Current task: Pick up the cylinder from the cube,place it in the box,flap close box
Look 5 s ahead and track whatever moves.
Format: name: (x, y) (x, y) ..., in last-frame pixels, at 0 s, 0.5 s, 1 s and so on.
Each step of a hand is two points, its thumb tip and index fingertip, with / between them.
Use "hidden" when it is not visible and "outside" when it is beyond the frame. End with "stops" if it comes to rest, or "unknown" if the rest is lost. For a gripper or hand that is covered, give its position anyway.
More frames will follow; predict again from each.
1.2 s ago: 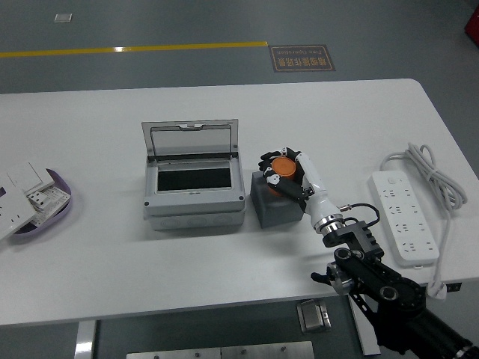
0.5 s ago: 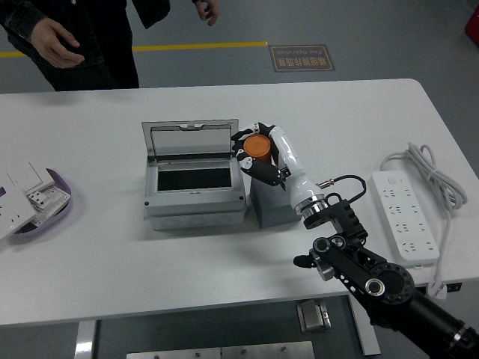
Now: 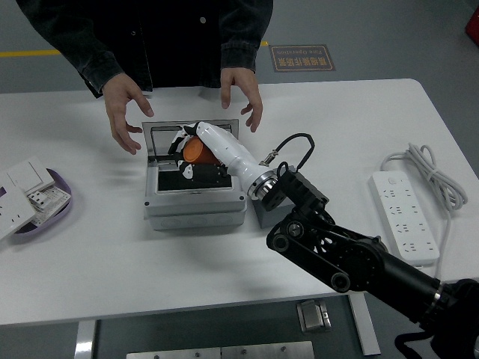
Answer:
orange cylinder: (201, 153) (211, 164) (207, 170) (207, 171) (193, 178) (180, 185) stops
transparent hinged box lid: (192, 139) (192, 140) (192, 140) (192, 140) (192, 140) (192, 140) (192, 143) (193, 166) (195, 176) stops
white and black robot hand: (182, 164)/(171, 152) (192, 175)/(185, 167) (189, 182)/(181, 172) (192, 185)/(179, 161) (172, 163)/(162, 128) (161, 139)/(156, 97) (197, 142)/(192, 105) (195, 178)/(184, 140) (210, 156)/(206, 122) (287, 113)/(290, 85) (364, 127)/(370, 94)
human hand on the left: (151, 114)/(135, 153) (162, 123)/(145, 161) (165, 123)/(146, 161) (166, 122)/(146, 161) (167, 122)/(146, 161) (168, 122)/(146, 161) (169, 123)/(146, 161) (168, 131)/(147, 165) (97, 68)/(78, 97) outside outside
human hand on the right: (225, 107)/(253, 131) (224, 123)/(245, 153) (222, 122)/(243, 156) (221, 122)/(243, 156) (221, 122)/(244, 156) (221, 121)/(244, 157) (219, 123)/(245, 156) (223, 130)/(254, 151) (203, 95)/(218, 107) outside outside

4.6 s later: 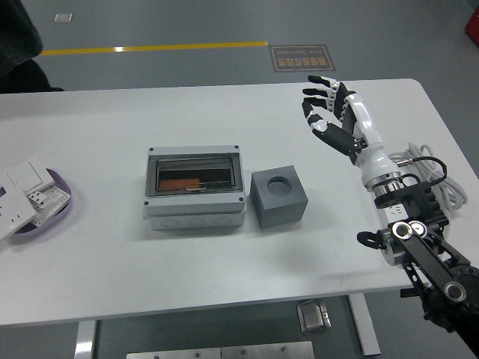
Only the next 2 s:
white and black robot hand: (305, 104)/(309, 78) (379, 133)/(385, 98) (378, 136)/(387, 101) stops

